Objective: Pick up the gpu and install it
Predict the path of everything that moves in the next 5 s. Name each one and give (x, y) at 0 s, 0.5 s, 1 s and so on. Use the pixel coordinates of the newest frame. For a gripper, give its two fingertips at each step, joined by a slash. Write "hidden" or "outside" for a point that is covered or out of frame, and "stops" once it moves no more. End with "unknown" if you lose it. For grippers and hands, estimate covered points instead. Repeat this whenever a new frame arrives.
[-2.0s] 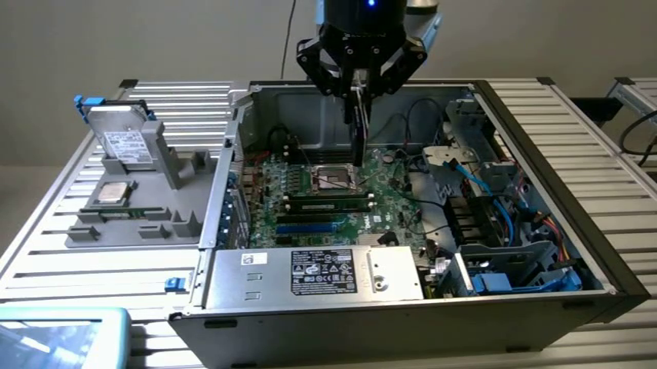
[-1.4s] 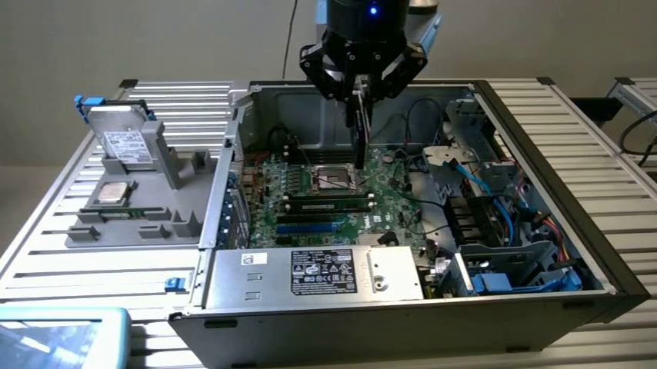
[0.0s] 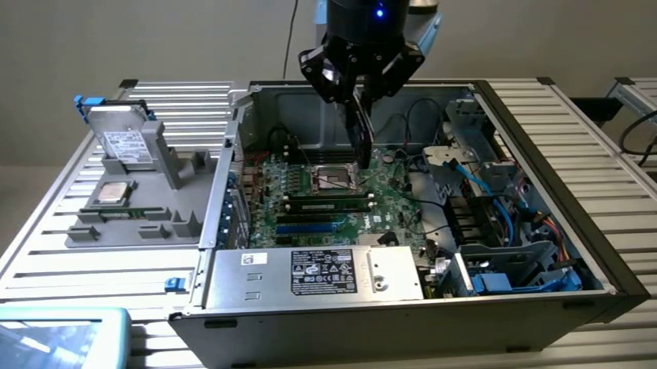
graphics card with black cooler: (357, 120) (356, 119) (354, 119) (352, 118) (350, 117) (347, 117) (344, 117) (341, 118) (338, 118) (336, 119) (333, 121)
gripper: (361, 119)/(347, 120) (359, 118)/(345, 121) (357, 118)/(344, 121) (355, 118)/(342, 122) (353, 118)/(341, 123) (351, 118)/(339, 123) (349, 118)/(338, 124) (347, 118)/(337, 125) (345, 119)/(336, 126) stops

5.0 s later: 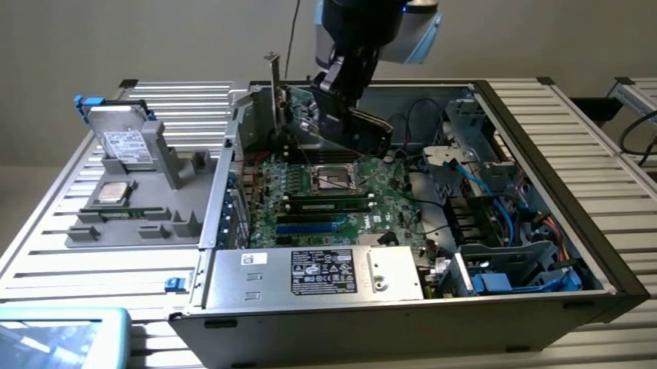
graphics card with black cooler: (333, 121) (331, 123) (329, 125) (328, 127) (327, 129) (327, 131) stops
gripper: (342, 121)/(335, 129) (340, 122)/(335, 130) (339, 123)/(335, 132) (338, 125)/(335, 134) (337, 127)/(335, 136) (337, 130)/(337, 139) stops

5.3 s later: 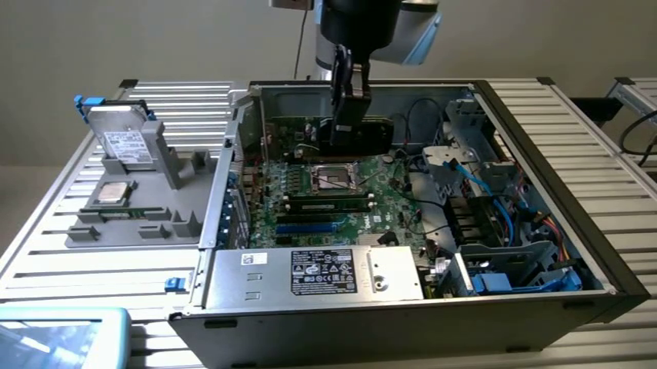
graphics card with black cooler: (327, 135) (326, 138) (324, 140) (322, 143) (320, 144) (318, 146) (316, 149) (315, 153) (314, 158) (313, 165) (312, 174)
gripper: (337, 133)/(339, 142) (336, 136)/(338, 144) (333, 139)/(334, 148) (331, 141)/(332, 150) (330, 141)/(331, 150) (329, 142)/(330, 151) (328, 144)/(329, 153) (326, 149)/(327, 158) (325, 154)/(326, 163) (323, 160)/(323, 169) (320, 168)/(321, 177)

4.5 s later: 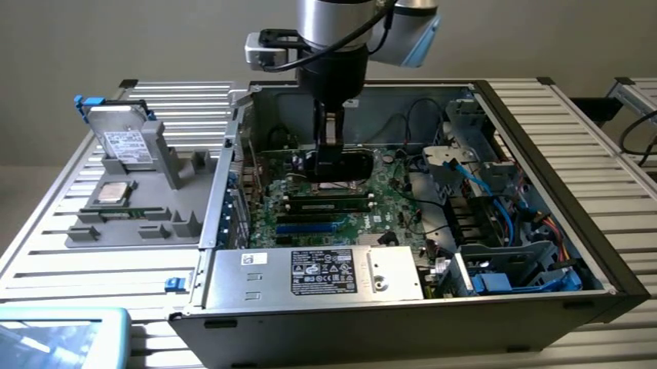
graphics card with black cooler: (313, 165) (312, 174) (311, 182) (310, 189) (309, 194) (308, 197) (306, 200) (305, 203) (303, 204) stops
gripper: (323, 160)/(323, 169) (320, 168)/(321, 177) (321, 178)/(321, 188) (320, 184)/(320, 194) (319, 191)/(320, 200) (318, 193)/(318, 203) (316, 196)/(316, 205) (314, 199)/(315, 208) (313, 199)/(313, 209) stops

